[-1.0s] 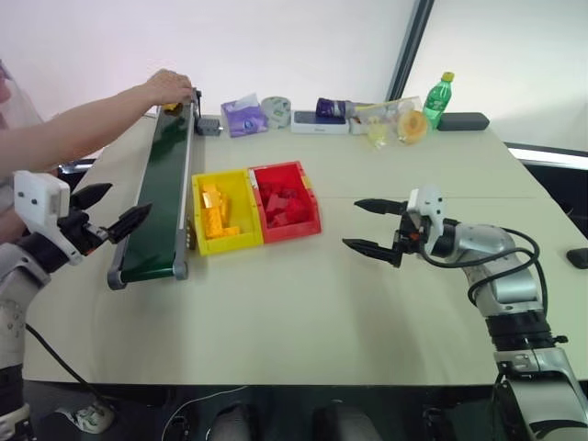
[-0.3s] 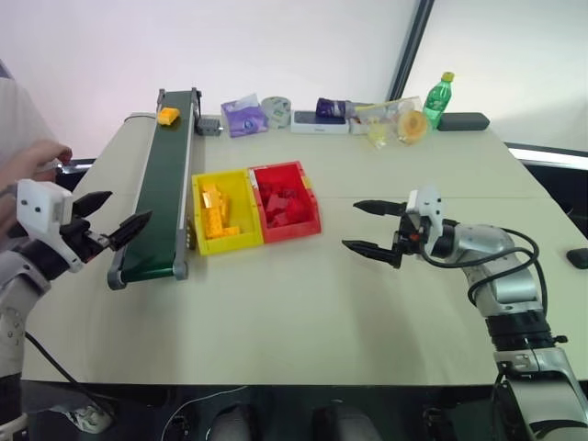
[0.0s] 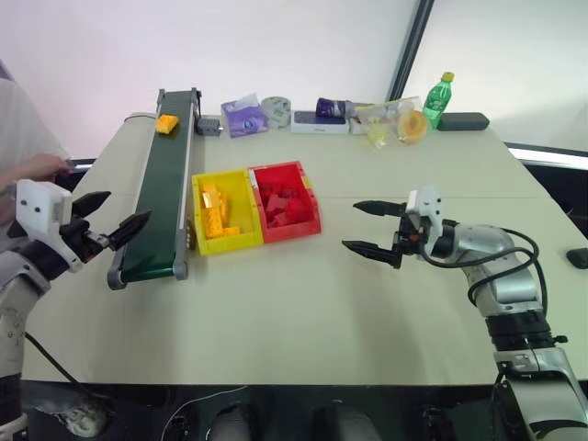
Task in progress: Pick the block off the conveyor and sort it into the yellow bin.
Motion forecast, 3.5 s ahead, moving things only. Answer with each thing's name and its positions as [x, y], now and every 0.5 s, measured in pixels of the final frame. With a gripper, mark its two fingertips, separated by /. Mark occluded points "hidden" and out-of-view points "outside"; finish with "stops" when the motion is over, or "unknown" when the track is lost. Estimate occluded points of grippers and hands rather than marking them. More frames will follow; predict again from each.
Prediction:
yellow toy block: [166, 124] [163, 138] [159, 152] [156, 170] [153, 189] [155, 204] [184, 199] [214, 194]
left gripper: [111, 192]/[152, 210] [98, 188]/[141, 206] [100, 186]/[142, 204] [111, 191]/[149, 204] [121, 195]/[156, 205] [141, 200]/[175, 205] [174, 194]/[203, 197] [207, 189]/[231, 189]
right gripper: [353, 205]/[342, 242] [341, 198]/[332, 236] [337, 198]/[327, 236] stops

